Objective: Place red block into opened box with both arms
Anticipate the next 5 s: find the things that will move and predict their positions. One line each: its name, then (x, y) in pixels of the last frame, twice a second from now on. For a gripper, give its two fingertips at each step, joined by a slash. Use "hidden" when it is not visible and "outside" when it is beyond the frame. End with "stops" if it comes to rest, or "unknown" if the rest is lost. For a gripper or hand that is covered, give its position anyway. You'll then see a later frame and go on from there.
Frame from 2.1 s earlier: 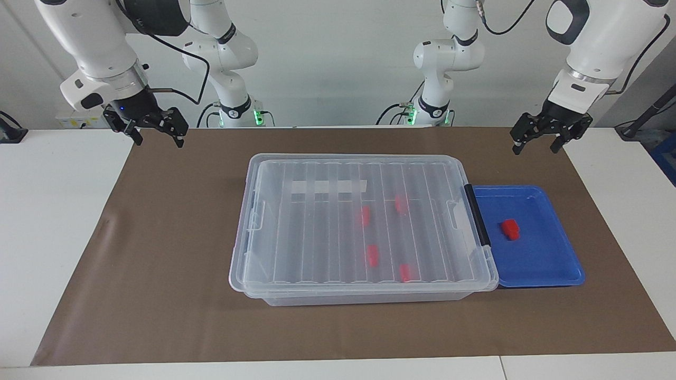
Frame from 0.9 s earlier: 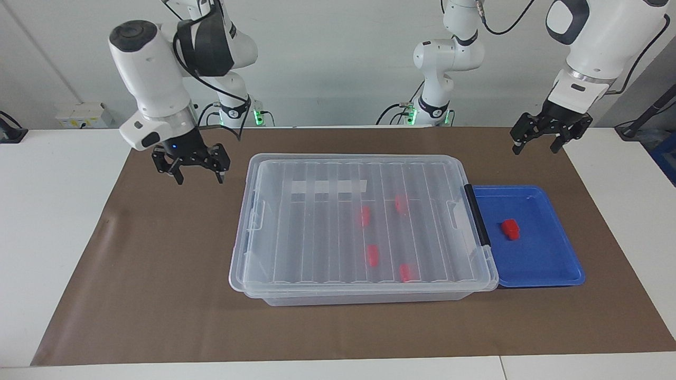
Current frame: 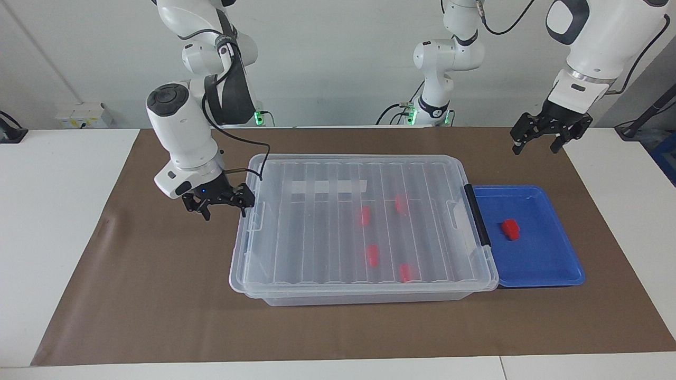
clear plastic box lid: (359, 220) (359, 220) (357, 220) (346, 220) (330, 220) (320, 220) (312, 219) (303, 218) (297, 218) (293, 218) (284, 217)
robot's left gripper: (518, 152)/(554, 150) (518, 152)/(554, 150) (518, 152)/(554, 150) (518, 152)/(554, 150) (518, 152)/(554, 150) (518, 152)/(554, 150) (523, 152)/(559, 150) (531, 168)/(565, 163) (535, 178)/(566, 173) (522, 203)/(550, 198) (515, 214)/(542, 209)
robot's right gripper: (210, 218)/(244, 216) (221, 219)/(256, 216) (210, 222)/(245, 220) (196, 224)/(231, 223) (181, 224)/(216, 225) (170, 222)/(205, 224) (163, 221)/(198, 224) (156, 217)/(191, 221) (148, 216)/(185, 220) (142, 214)/(179, 219) (137, 211)/(174, 216)

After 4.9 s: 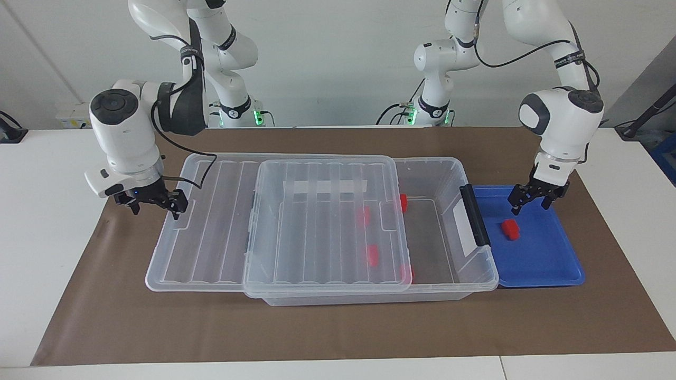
clear plastic box lid: (285, 217) (277, 217) (271, 217) stops
red block: (510, 229) (510, 229) (510, 229) (510, 229) (509, 229) (527, 211) (501, 201) (476, 203) (451, 212) (429, 221) (422, 236)
robot's left gripper: (517, 213)/(545, 207) (502, 223)/(528, 218) (493, 228)/(519, 223) (499, 229)/(511, 227) (500, 228)/(510, 226) (518, 207)/(528, 205) (500, 191)/(510, 187) (457, 209)/(464, 203) (435, 214)/(443, 209) (420, 222)/(428, 217) (414, 237)/(422, 233)
robot's right gripper: (138, 211)/(175, 217) (130, 210)/(167, 216) (124, 209)/(161, 215) (126, 206)/(163, 212) (143, 172)/(181, 177) (143, 144)/(180, 149) stops

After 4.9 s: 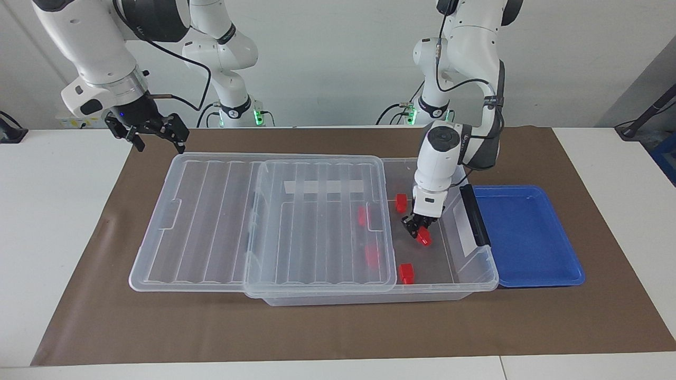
clear plastic box lid: (270, 217) (270, 217) (270, 217) (270, 217) (270, 217) (270, 217) (287, 218) (309, 218) (331, 218) (345, 218) (350, 218)
robot's left gripper: (414, 236)/(422, 232) (412, 241)/(421, 237) (410, 241)/(432, 227) (421, 228)/(441, 210) (448, 211)/(467, 190) (502, 181)/(527, 164) (507, 169)/(539, 157) (501, 163)/(534, 154) (501, 162)/(533, 153) (501, 161)/(533, 152) (505, 155)/(538, 146)
robot's right gripper: (143, 148)/(181, 151) (144, 149)/(181, 151) (158, 153)/(171, 154) (139, 163)/(140, 163) (126, 200)/(126, 200) (140, 224)/(140, 224) (164, 227)/(165, 226) (187, 230)/(187, 230) (212, 228)/(212, 228) (229, 225)/(229, 225) (231, 224)/(231, 224)

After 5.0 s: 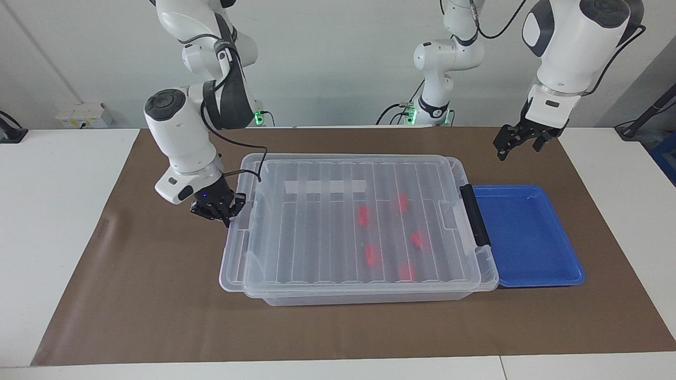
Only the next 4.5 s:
robot's right gripper: (231, 225)/(231, 224) (235, 223)/(236, 223) (238, 222)/(238, 222) (216, 219)/(229, 217) (171, 184)/(209, 182) (152, 140)/(190, 143) stops

